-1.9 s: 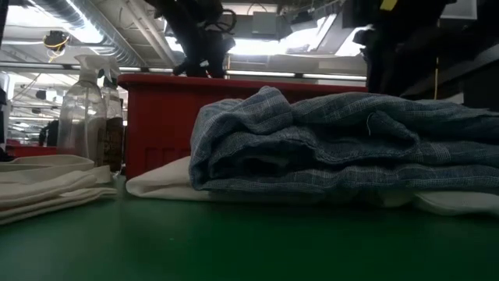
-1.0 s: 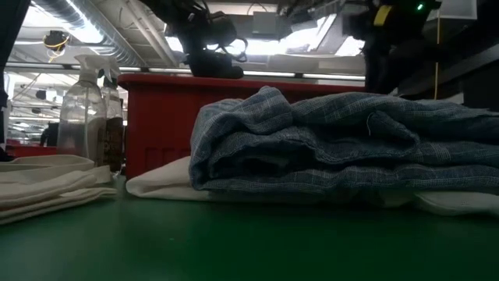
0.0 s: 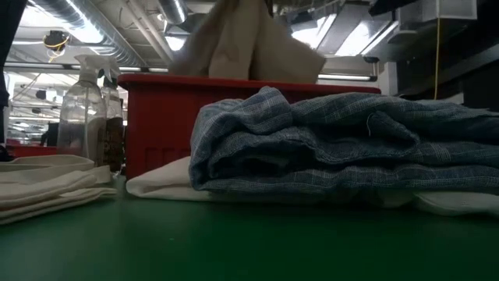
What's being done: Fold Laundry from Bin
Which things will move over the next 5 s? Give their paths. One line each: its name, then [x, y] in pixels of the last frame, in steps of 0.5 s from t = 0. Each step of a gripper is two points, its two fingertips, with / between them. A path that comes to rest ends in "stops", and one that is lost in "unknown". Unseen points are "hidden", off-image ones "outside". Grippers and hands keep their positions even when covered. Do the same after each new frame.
khaki shorts: [246, 62] [250, 47] [251, 41] [250, 43] [249, 45] [246, 45] [247, 44] [263, 39] [289, 30] [282, 23] [320, 30]
robot's right gripper: [372, 8]/[374, 10] [366, 6]/[367, 6] [356, 23]/[356, 26] [332, 30]/[328, 40] [297, 38]/[297, 47] [284, 35]/[284, 45] [286, 16]/[286, 18] outside outside outside outside

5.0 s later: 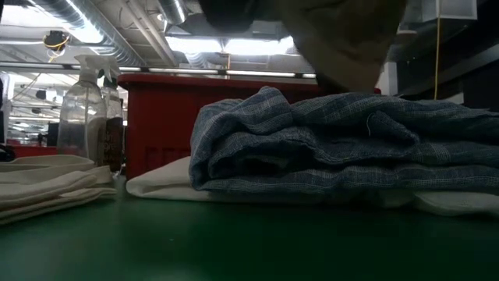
khaki shorts: [320, 30] [242, 31] [164, 33] [164, 42] [199, 68] [243, 75] [288, 76] [318, 75] stops
robot's left gripper: outside outside outside outside outside outside [316, 27]/[319, 24] [311, 20]/[320, 13] [294, 25]/[303, 8] [230, 56]/[234, 44] [141, 66]/[140, 62]
robot's right gripper: outside outside outside outside outside outside outside [431, 40]/[431, 40] [434, 51]/[434, 51] [437, 52]/[437, 52] [440, 53]/[440, 53]

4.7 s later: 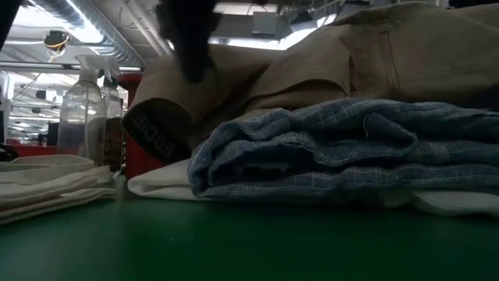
khaki shorts: [320, 76] [320, 76] [320, 76] [320, 76] [322, 76] [331, 76] [321, 67] [302, 55] [292, 56] stops
robot's left gripper: [194, 82]/[196, 74] [127, 56]/[128, 54] [212, 48]/[214, 43] [216, 98]/[234, 66] [238, 142]/[257, 113] [266, 118]/[276, 98] outside outside outside outside outside
robot's right gripper: [440, 53]/[440, 53] [440, 53]/[440, 53] [440, 53]/[440, 53] [440, 53]/[440, 53] [440, 53]/[440, 53] [440, 53]/[440, 53] [440, 30]/[440, 30] [462, 5]/[462, 5] [457, 10]/[456, 10] [438, 16]/[436, 23] outside/[465, 10]

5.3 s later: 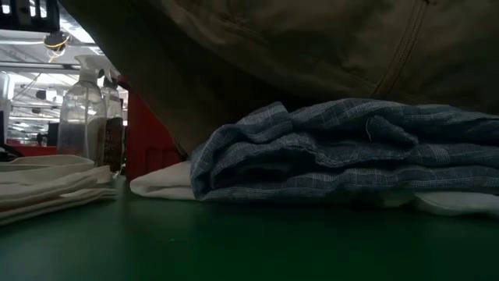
khaki shorts: [288, 55] [288, 55] [288, 55] [289, 55] [292, 55] [289, 60] [271, 66] [253, 73] [253, 102] [257, 153] [257, 164]
folded white cloth: [315, 187] [315, 187] [315, 187] [315, 187] [314, 187] [311, 188] [308, 189] [305, 190] hidden hidden hidden
robot's left gripper: outside outside outside outside outside outside outside outside outside outside [63, 84]/[74, 52]

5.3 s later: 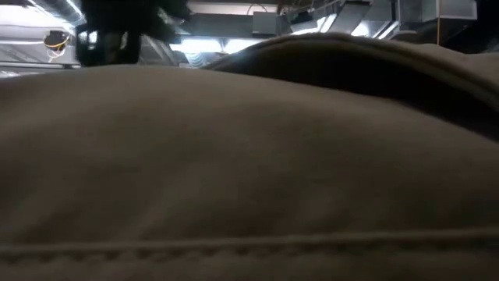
khaki shorts: [257, 164] [257, 164] [257, 164] [257, 164] [257, 164] [258, 165] [259, 168] [260, 171] [264, 175] [272, 178] [280, 181]
robot's left gripper: [178, 44]/[184, 24] [211, 41]/[217, 26] [213, 81]/[226, 65] [209, 101]/[221, 87] [215, 41]/[222, 14] outside outside outside outside outside outside
robot's right gripper: outside outside/[481, 56] [489, 42]/[472, 60] outside/[481, 58] outside/[487, 55] outside/[486, 56] outside/[486, 56] outside/[484, 57] stops

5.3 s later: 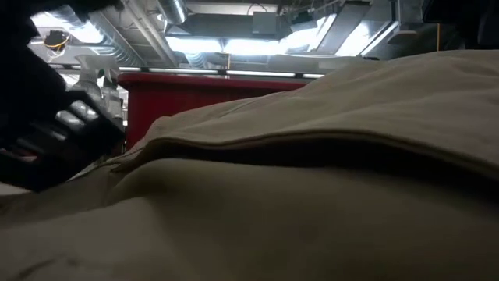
khaki shorts: [285, 183] [285, 183] [285, 183] [285, 183] [285, 183] [285, 183] [285, 183] [285, 183] [294, 162] [310, 125] [325, 89]
robot's right gripper: [496, 35]/[480, 55] [496, 35]/[480, 55] [496, 34]/[480, 55] [496, 34]/[480, 55] [496, 34]/[480, 55] [496, 34]/[480, 55] [495, 34]/[480, 55] [495, 34]/[480, 55] [494, 32]/[478, 53] outside/[468, 8] outside

